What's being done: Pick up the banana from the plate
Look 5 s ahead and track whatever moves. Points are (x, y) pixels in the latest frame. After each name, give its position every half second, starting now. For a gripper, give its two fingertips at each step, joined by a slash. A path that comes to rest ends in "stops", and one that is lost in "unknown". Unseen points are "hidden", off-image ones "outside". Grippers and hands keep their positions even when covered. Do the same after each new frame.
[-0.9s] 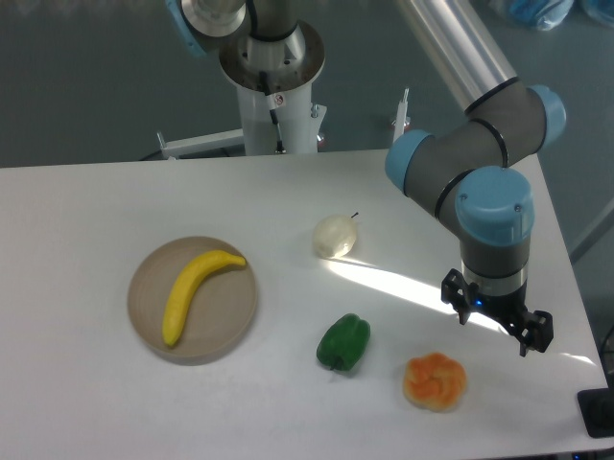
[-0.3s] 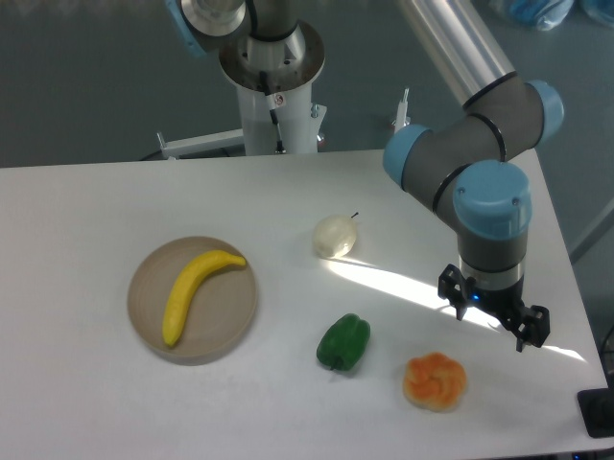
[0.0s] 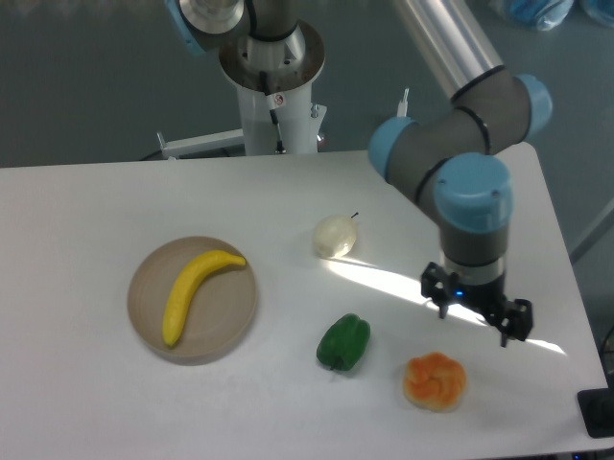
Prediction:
yellow banana: (193, 287) (193, 287) (193, 287) (193, 287) (193, 287) (193, 287) (192, 286) (189, 285) (213, 284) (324, 273) (387, 272)
gripper: (507, 340)/(450, 314) (412, 319)/(352, 308) (303, 287)/(252, 271) (232, 292)/(185, 272) (217, 289)/(172, 270) (202, 292)/(158, 272) (197, 291)/(165, 276) (186, 287)/(178, 283) (200, 285)/(191, 282) (325, 274)/(316, 271) (410, 270)/(400, 267)

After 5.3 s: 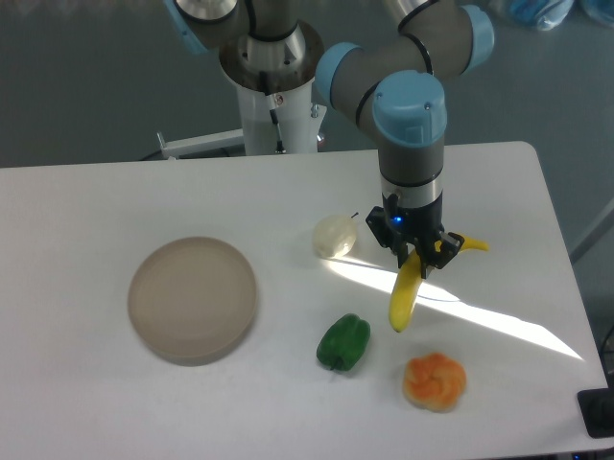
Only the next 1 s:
yellow banana: (425, 271) (415, 273) (404, 275)
gripper: (421, 273)/(411, 269) (415, 276)/(405, 272) (401, 279)/(391, 275)

